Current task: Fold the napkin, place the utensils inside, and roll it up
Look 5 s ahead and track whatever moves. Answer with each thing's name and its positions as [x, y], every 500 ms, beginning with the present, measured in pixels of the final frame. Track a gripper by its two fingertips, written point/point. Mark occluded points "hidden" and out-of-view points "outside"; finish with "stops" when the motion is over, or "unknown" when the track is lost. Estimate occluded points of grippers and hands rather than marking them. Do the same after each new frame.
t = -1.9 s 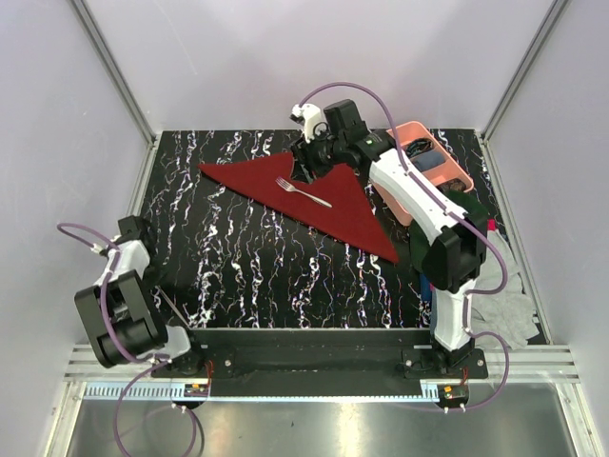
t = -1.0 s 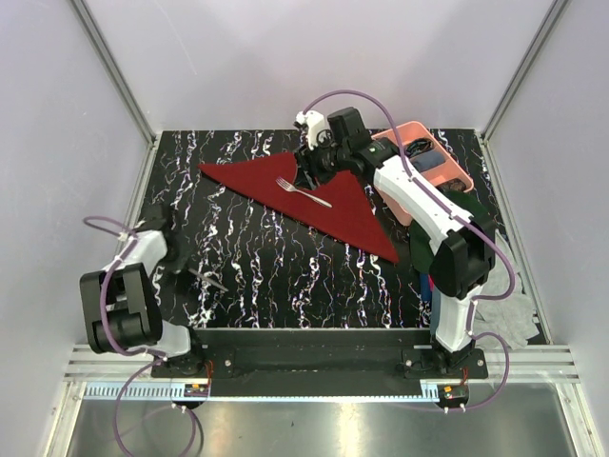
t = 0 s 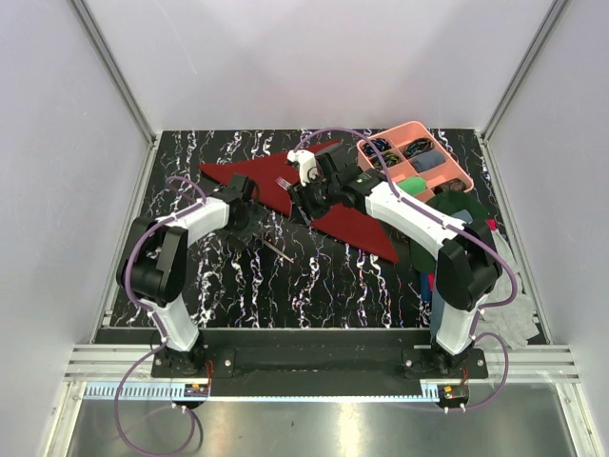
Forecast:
silver fork: [263, 241] [263, 241] [263, 241] [264, 240] [271, 234] [294, 204] [298, 200] [301, 200] stops
left gripper: [259, 231]/[244, 245] [209, 213]/[196, 234] [202, 189]/[208, 217] [191, 178]/[210, 208] [178, 177]/[202, 206] [171, 176]/[197, 205] [172, 177]/[200, 204] [172, 178]/[202, 203] stops
right gripper: [292, 214]/[309, 226] [277, 214]/[291, 224] [249, 222]/[267, 232] [242, 227]/[256, 236] [254, 226]/[259, 230] [279, 194]/[284, 199] [285, 191]/[289, 196] [288, 192]/[293, 196] [289, 195]/[294, 199] [286, 195]/[295, 202] [295, 196]/[307, 206]

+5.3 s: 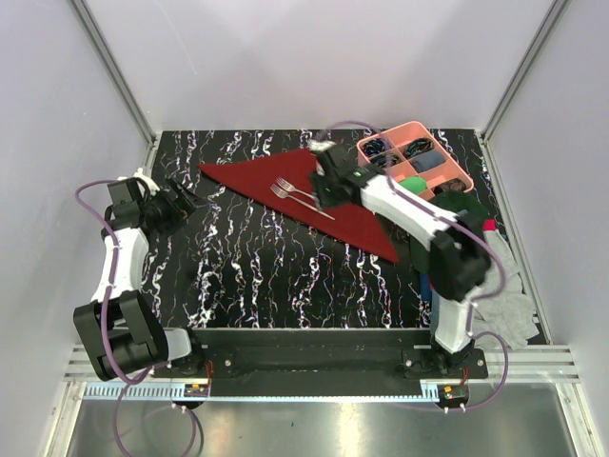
dark red napkin: [310, 191] [310, 191] [310, 191] [310, 191] [310, 191] [309, 191] [308, 190] [306, 189] [304, 188] [299, 185] [296, 183]
right gripper: [314, 197]/[324, 208] [389, 249]/[403, 267] [392, 249]/[404, 269] [394, 252]/[402, 268] [395, 256]/[399, 265] [386, 246]/[389, 252] [375, 232]/[378, 237] [363, 218]/[366, 223] [335, 203]/[338, 206] [306, 193]/[309, 197] [287, 192]/[290, 196]

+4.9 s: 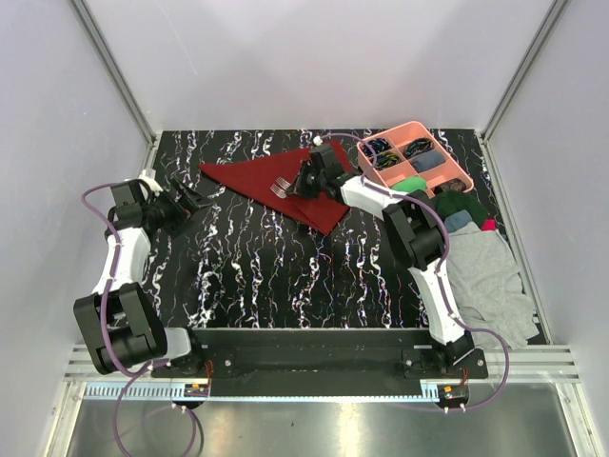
dark red napkin: [296, 183] [295, 182] [295, 182] [295, 182] [295, 182] [295, 182] [295, 182] [295, 182] [295, 182] [295, 183] [288, 209]
silver fork: [303, 202] [303, 202] [303, 202] [303, 202] [303, 202] [303, 202] hidden hidden hidden hidden [296, 228]
silver fork: [304, 192] [304, 192] [304, 192] [304, 192] [304, 192] [304, 192] hidden hidden hidden hidden [296, 218]
left gripper: [174, 178]/[211, 203] [174, 178]/[211, 203] [174, 178]/[211, 203] [174, 179]/[211, 203] [176, 178]/[211, 199] [179, 169]/[212, 188] [180, 170]/[213, 189] [180, 170]/[213, 189] [180, 170]/[213, 189] [180, 171]/[213, 189] [188, 188]/[209, 205]
right gripper: [289, 192]/[293, 196] [280, 192]/[284, 196] [272, 187]/[281, 192] [271, 183]/[286, 190] [287, 200]/[300, 205] [289, 202]/[302, 209] [275, 205]/[286, 213] [279, 209]/[287, 219] [283, 209]/[288, 216] [285, 210]/[289, 215] [287, 239]/[292, 244]

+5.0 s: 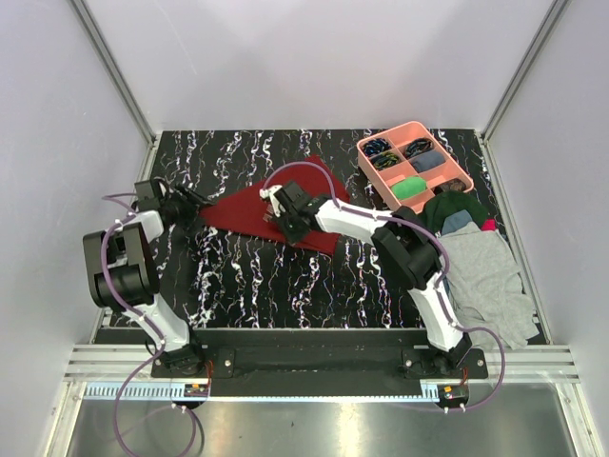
dark red napkin: [288, 208] [286, 226] [279, 231] [279, 232] [279, 233] [279, 233] [279, 233] [281, 233] [286, 232] [296, 231] [301, 231]
silver fork: [296, 228] [296, 244] [293, 248] [293, 249] [292, 250] [292, 250] [292, 250] [292, 250] [292, 250] [292, 250] hidden
silver fork: [296, 218] [295, 236] [293, 240] [293, 241] [292, 242] [292, 242] [292, 242] [292, 242] [292, 242] [292, 242] hidden
left gripper: [188, 188]/[209, 205] [186, 224]/[204, 240] [174, 242]/[187, 253] [175, 242]/[183, 251] [177, 240]/[179, 248] [177, 240]/[178, 246] [176, 240]/[177, 245] [184, 236]/[185, 240] [225, 215]/[226, 219] [291, 217]/[290, 222] [320, 237]/[318, 241]
right gripper: [287, 239]/[292, 244] [290, 257]/[295, 261] [287, 262]/[292, 266] [285, 263]/[291, 267] [284, 265]/[291, 268] [283, 266]/[290, 269] [282, 267]/[289, 269] [276, 263]/[288, 267] [289, 248]/[302, 253] [320, 248]/[331, 252] [326, 249]/[335, 254]

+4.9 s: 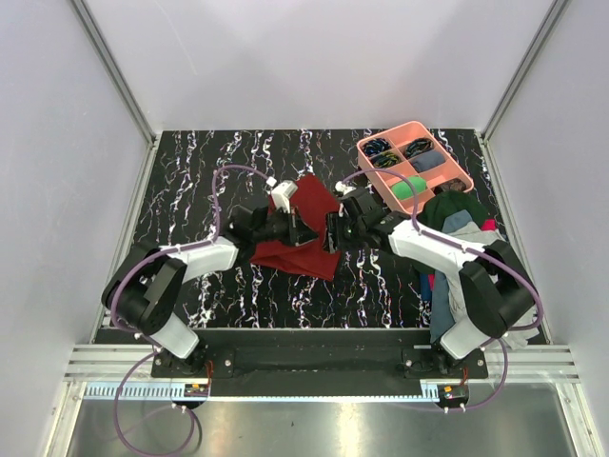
left gripper: [318, 234]/[316, 238] [327, 248]/[324, 251] [334, 260]/[330, 263] [336, 263]/[322, 269] [291, 250]/[284, 264] [262, 248]/[258, 261] [264, 251]/[255, 262] [264, 256]/[255, 265] [258, 261]/[255, 265] [257, 259]/[254, 262] [254, 256]/[251, 260]
right gripper: [324, 248]/[334, 253] [332, 250]/[339, 256] [338, 250]/[344, 256] [340, 250]/[347, 257] [336, 263]/[346, 267] [330, 269]/[343, 272] [327, 269]/[341, 272] [325, 268]/[341, 272] [330, 266]/[342, 271] [300, 266]/[314, 279] [274, 267]/[288, 286]

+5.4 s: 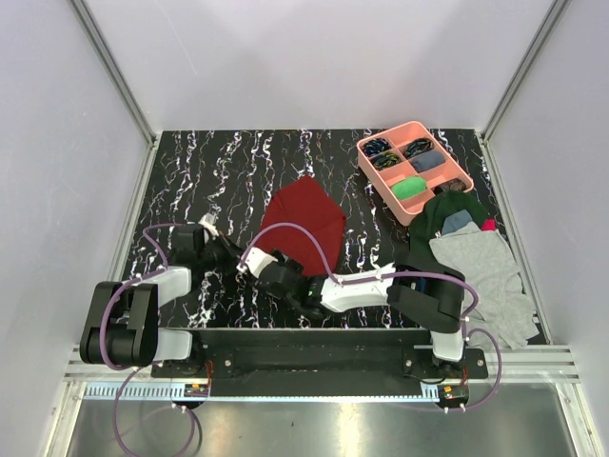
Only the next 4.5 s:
left gripper: [249, 254]/[246, 258] [247, 255]/[244, 259] [246, 255]/[244, 260] [248, 253]/[242, 260] [250, 249]/[240, 259] [253, 250]/[241, 260] [258, 251]/[246, 261] [262, 245]/[250, 258] stops
right gripper: [263, 270]/[274, 288] [259, 272]/[269, 287] [264, 277]/[272, 288] [269, 273]/[280, 279] [274, 262]/[290, 262] [279, 260]/[297, 253] stops

